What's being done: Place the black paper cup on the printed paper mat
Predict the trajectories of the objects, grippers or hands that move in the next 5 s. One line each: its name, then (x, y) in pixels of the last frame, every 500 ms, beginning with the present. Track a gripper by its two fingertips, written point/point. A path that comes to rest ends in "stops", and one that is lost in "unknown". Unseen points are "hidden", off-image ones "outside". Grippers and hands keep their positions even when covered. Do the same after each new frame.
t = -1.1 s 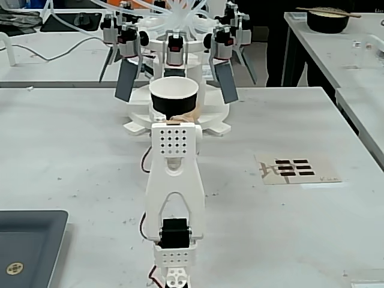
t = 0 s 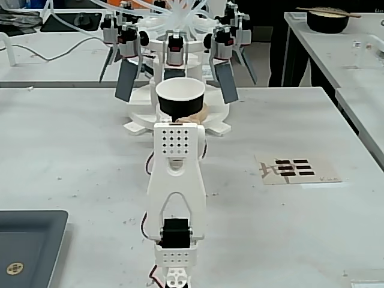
black paper cup: (181, 107) (180, 108) (180, 110) (181, 118) (191, 129) (217, 138) (247, 138) (269, 132) (285, 130) (296, 129) (302, 133)
gripper: (186, 110)/(183, 110) (186, 106)/(183, 106) (186, 114)/(182, 114) (186, 121)/(182, 121) (196, 134)/(193, 134) (222, 143)/(219, 142) (250, 142)/(247, 141) (279, 137)/(276, 136) (289, 131)/(286, 130) (299, 129)/(296, 128) (303, 133)/(301, 132)

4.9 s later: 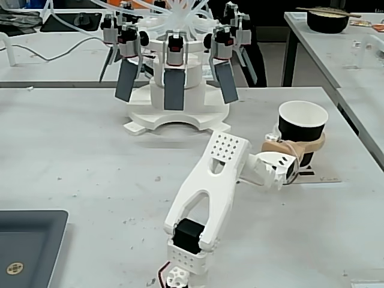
black paper cup: (301, 133) (303, 134) (299, 141) stops
gripper: (303, 134)/(300, 133) (304, 135)/(302, 134) (304, 141)/(291, 136) (317, 150)/(288, 136) (315, 151)/(282, 135) (291, 132)/(258, 118) (262, 112)/(232, 103) (211, 95)/(184, 90) (186, 111)/(162, 111) (184, 102)/(164, 102) (184, 104)/(173, 104)

